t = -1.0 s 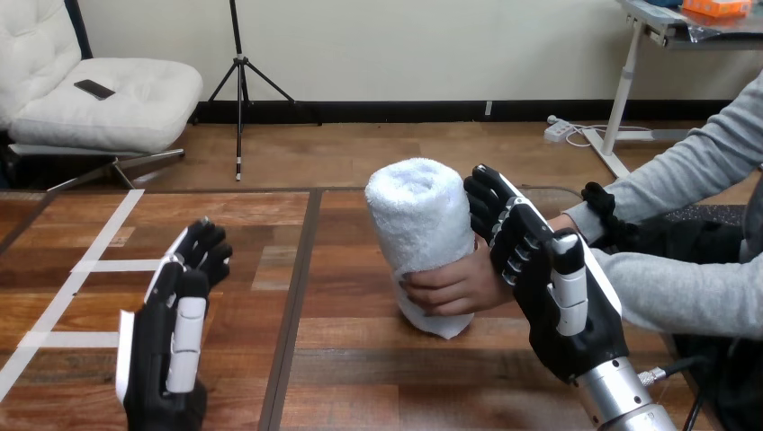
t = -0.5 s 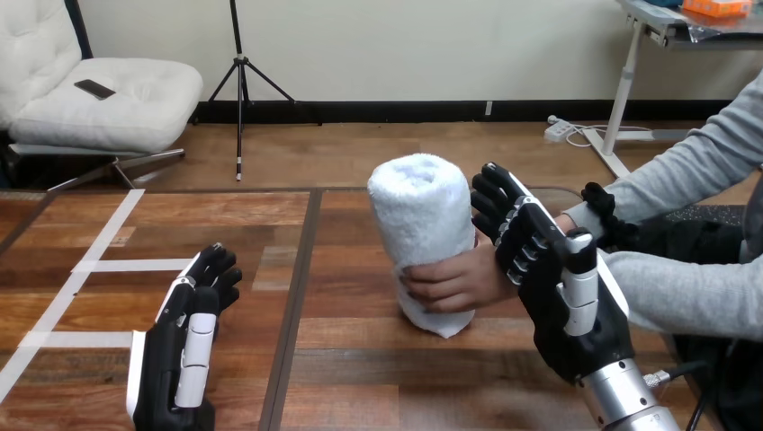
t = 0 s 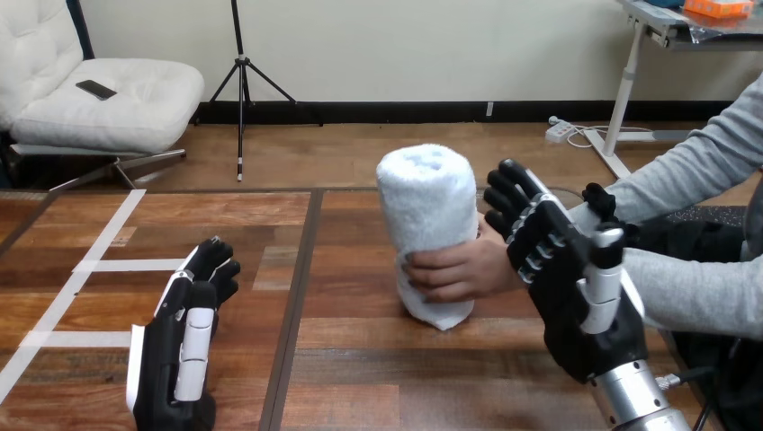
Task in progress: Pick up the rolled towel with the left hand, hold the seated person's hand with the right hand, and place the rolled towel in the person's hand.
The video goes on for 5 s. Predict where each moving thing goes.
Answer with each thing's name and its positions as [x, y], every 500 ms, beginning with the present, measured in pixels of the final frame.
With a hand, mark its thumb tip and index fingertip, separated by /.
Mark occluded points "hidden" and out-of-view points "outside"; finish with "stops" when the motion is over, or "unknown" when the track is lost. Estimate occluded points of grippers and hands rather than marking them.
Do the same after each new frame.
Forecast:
rolled white towel: [430, 236] [435, 227] [448, 225] [460, 228] [470, 230] stops
left robot hand: [203, 285]/[215, 238] [216, 282]/[225, 236] [217, 281]/[228, 235] [208, 280]/[220, 233] [199, 281]/[213, 231] [197, 284]/[214, 223] [196, 282]/[218, 208] [196, 276]/[216, 190] [199, 269]/[219, 176] [204, 262]/[225, 164] [206, 261]/[231, 163]
right robot hand: [609, 227]/[505, 162] [637, 229]/[517, 151] [647, 230]/[521, 152] [658, 228]/[528, 147] [659, 230]/[526, 146] [627, 244]/[495, 163] [614, 253]/[483, 178] [617, 261]/[487, 187] [622, 260]/[490, 183] [629, 253]/[491, 171] [636, 247]/[496, 161]
human hand on the left: [478, 219]/[405, 257] [482, 212]/[409, 246] [494, 212]/[422, 239] [506, 217]/[434, 243] [516, 220]/[443, 246] stops
human hand on the right: [489, 214]/[459, 231] [496, 208]/[465, 224] [508, 207]/[477, 223] [517, 209]/[485, 225] [525, 211]/[491, 226] stops

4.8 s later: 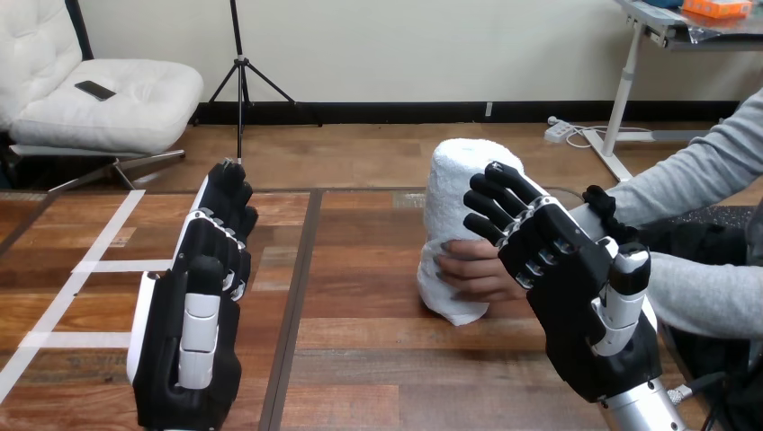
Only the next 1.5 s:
rolled white towel: [470, 230] [473, 229] [494, 228] [521, 229]
left robot hand: [205, 260]/[227, 161] [208, 264]/[236, 167] [210, 269]/[239, 174] [206, 269]/[240, 175]
human hand on the left: [515, 219]/[441, 245] [519, 219]/[447, 244] [533, 223]/[466, 241] [548, 235]/[483, 244]
human hand on the right: [522, 211]/[490, 226] [528, 209]/[495, 225] [548, 201]/[515, 220] [576, 196]/[545, 219]

